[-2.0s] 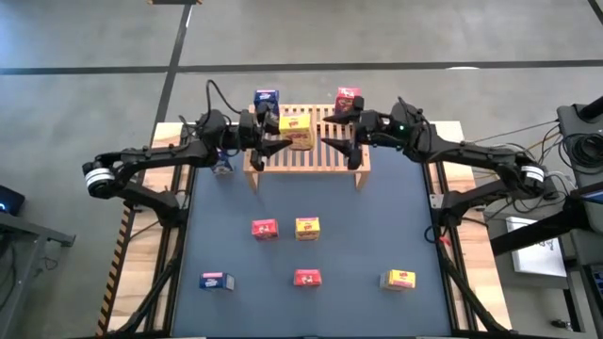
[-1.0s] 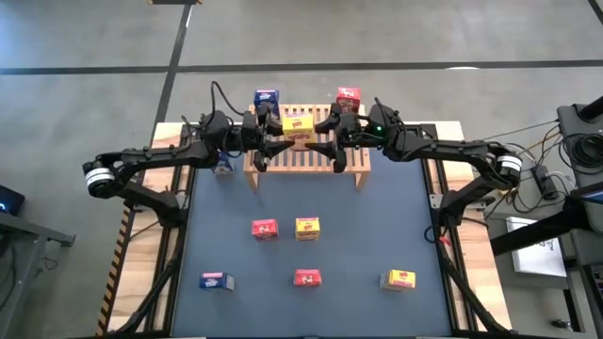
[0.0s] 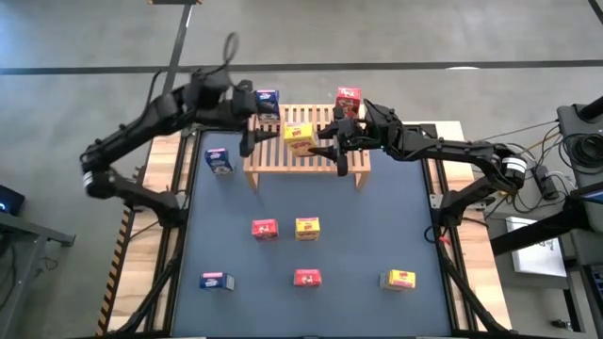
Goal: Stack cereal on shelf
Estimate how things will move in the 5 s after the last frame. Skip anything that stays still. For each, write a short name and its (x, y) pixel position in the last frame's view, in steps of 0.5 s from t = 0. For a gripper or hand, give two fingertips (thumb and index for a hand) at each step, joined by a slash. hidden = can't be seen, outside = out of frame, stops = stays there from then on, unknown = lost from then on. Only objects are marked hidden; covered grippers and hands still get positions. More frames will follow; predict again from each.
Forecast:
yellow cereal box: (301, 139) (305, 138) (305, 137) (305, 136) (305, 136) (304, 135) (304, 132) (308, 115) (312, 96) stops
robot's left gripper: (277, 113)/(279, 133) (290, 114)/(289, 134) (297, 117)/(295, 137) (299, 121)/(298, 139) (299, 123)/(298, 136) (299, 122)/(299, 136) (299, 122)/(299, 135) (305, 103)/(305, 115) (311, 83)/(310, 93) (311, 82)/(310, 91) (314, 85)/(313, 94)
robot's right gripper: (309, 148)/(309, 137) (309, 147)/(309, 137) (309, 147)/(309, 136) (309, 146)/(309, 136) (309, 146)/(309, 135) (309, 147)/(309, 133) (309, 147)/(310, 130) (335, 142)/(338, 126) (347, 147)/(350, 131) stops

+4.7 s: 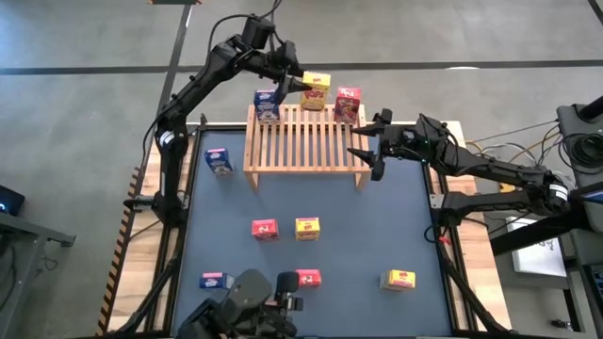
yellow cereal box: (315, 91) (313, 93) (312, 95) (304, 94) (288, 93) (285, 87) (293, 83) (301, 87) (307, 91) (309, 93) (311, 95)
hand on the left: outside outside (266, 330)/(263, 305) (242, 336)/(246, 313) (217, 337)/(212, 329) (217, 337)/(211, 331) (231, 333)/(231, 321) (246, 327)/(249, 308) (259, 323)/(263, 297) (263, 328)/(266, 295) (266, 332)/(269, 294)
robot's left gripper: (312, 80)/(311, 89) (315, 88)/(314, 96) (309, 84)/(308, 93) (303, 84)/(302, 92) (284, 77)/(283, 87) (276, 76)/(278, 86) (284, 74)/(286, 85) (302, 78)/(302, 88) (302, 78)/(302, 88) (303, 78)/(303, 88) (307, 84)/(307, 93)

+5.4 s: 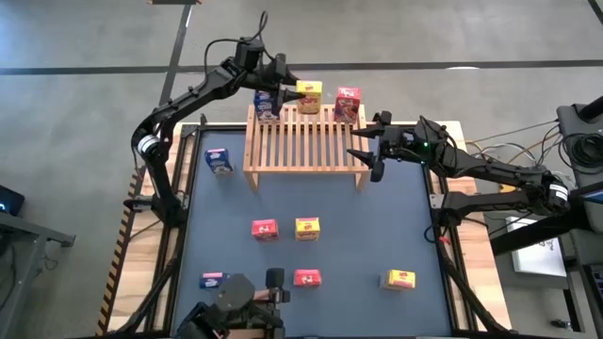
robot's right gripper: (347, 149)/(350, 133) (347, 149)/(350, 133) (347, 149)/(350, 133) (347, 149)/(350, 133) (347, 148)/(350, 132) (347, 148)/(350, 132) (347, 147)/(350, 131) (335, 122)/(340, 106) (314, 100)/(316, 85) stops

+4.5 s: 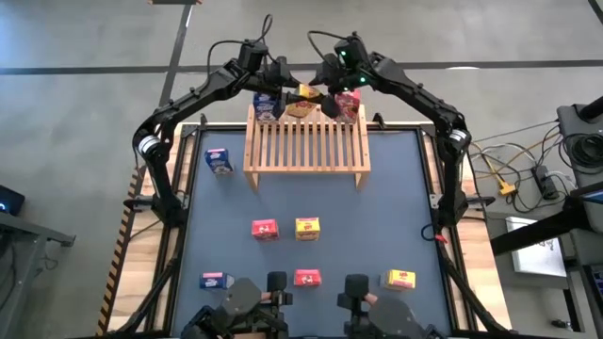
hand on the left: (265, 335)/(269, 296) (265, 335)/(269, 295) (263, 334)/(267, 295) (256, 330)/(260, 296) (248, 325)/(252, 296) (233, 330)/(233, 311) (215, 337)/(210, 330) (217, 337)/(213, 328) stops
hand on the right: (369, 322)/(366, 296) (372, 323)/(368, 297) (376, 324)/(370, 299) (382, 325)/(376, 300) (387, 327)/(381, 302) (387, 330)/(382, 306) (386, 333)/(381, 311) (382, 332)/(377, 309) (379, 331)/(375, 307) stops
robot's left gripper: (306, 89)/(306, 99) (306, 89)/(306, 99) (306, 89)/(306, 99) (304, 74)/(306, 88) (298, 71)/(299, 85) (282, 72)/(284, 86) (272, 75)/(275, 90) stops
robot's right gripper: (308, 100)/(309, 86) (312, 99)/(313, 88) (313, 97)/(313, 90) (317, 94)/(318, 86) (321, 96)/(322, 88) (318, 101)/(318, 93) stops

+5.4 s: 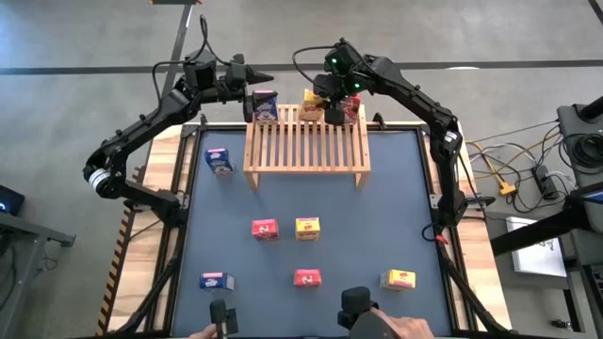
robot's left gripper: (274, 79)/(277, 93) (274, 79)/(277, 93) (274, 80)/(277, 93) (274, 80)/(277, 93) (278, 83)/(281, 96) (277, 81)/(280, 94) (277, 81)/(280, 95) (277, 81)/(280, 95) (267, 78)/(271, 92) (238, 96)/(241, 109) (225, 124)/(228, 136)
robot's right gripper: (317, 106)/(317, 97) (316, 106)/(317, 94) (316, 105)/(316, 94) (313, 104)/(313, 95) (310, 108)/(310, 99) (309, 109)/(309, 100) (309, 108)/(309, 96) (309, 103)/(310, 89) (315, 98)/(316, 84) (324, 115)/(325, 100) (330, 155)/(331, 139)

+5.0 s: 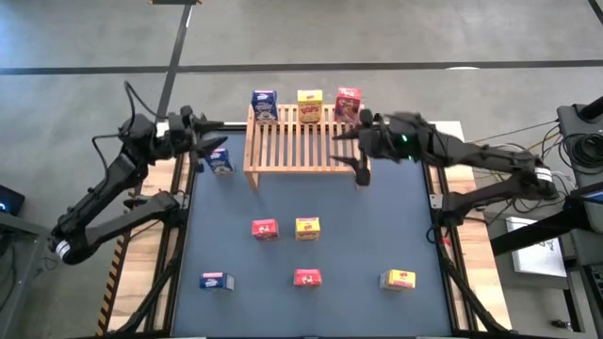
blue cereal box: (220, 161) (220, 161) (220, 161) (220, 161) (220, 161) (220, 161) (220, 161) (220, 159) (219, 150) (218, 142) (218, 137)
robot's left gripper: (225, 124)/(228, 136) (231, 138)/(235, 149) (236, 142)/(240, 151) (228, 133)/(234, 143) (217, 142)/(224, 157) (211, 147)/(218, 164) (212, 149)/(219, 165) (215, 150)/(220, 160) (214, 150)/(218, 158) (210, 140)/(215, 149) (213, 123)/(217, 132)
robot's right gripper: (330, 155)/(331, 139) (342, 178)/(342, 162) (343, 184)/(343, 168) (342, 184)/(343, 168) (336, 185)/(336, 169) stops

